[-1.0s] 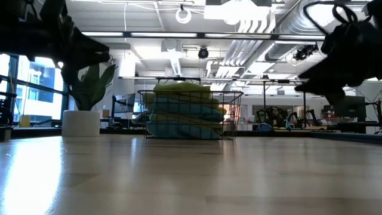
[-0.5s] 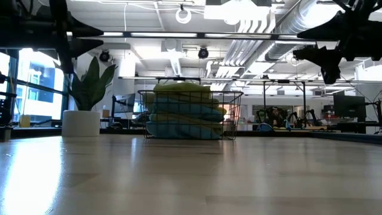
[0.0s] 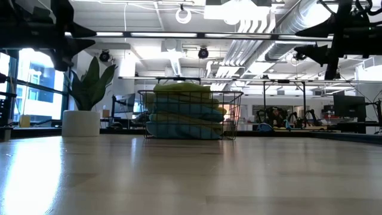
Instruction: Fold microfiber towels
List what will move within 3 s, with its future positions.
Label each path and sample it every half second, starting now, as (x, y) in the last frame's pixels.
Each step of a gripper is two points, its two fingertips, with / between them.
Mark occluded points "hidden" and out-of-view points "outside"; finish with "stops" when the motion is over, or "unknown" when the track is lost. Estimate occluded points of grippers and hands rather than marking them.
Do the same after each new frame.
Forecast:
robot's right gripper: (294, 35)/(293, 48) (293, 46)/(295, 57) stops

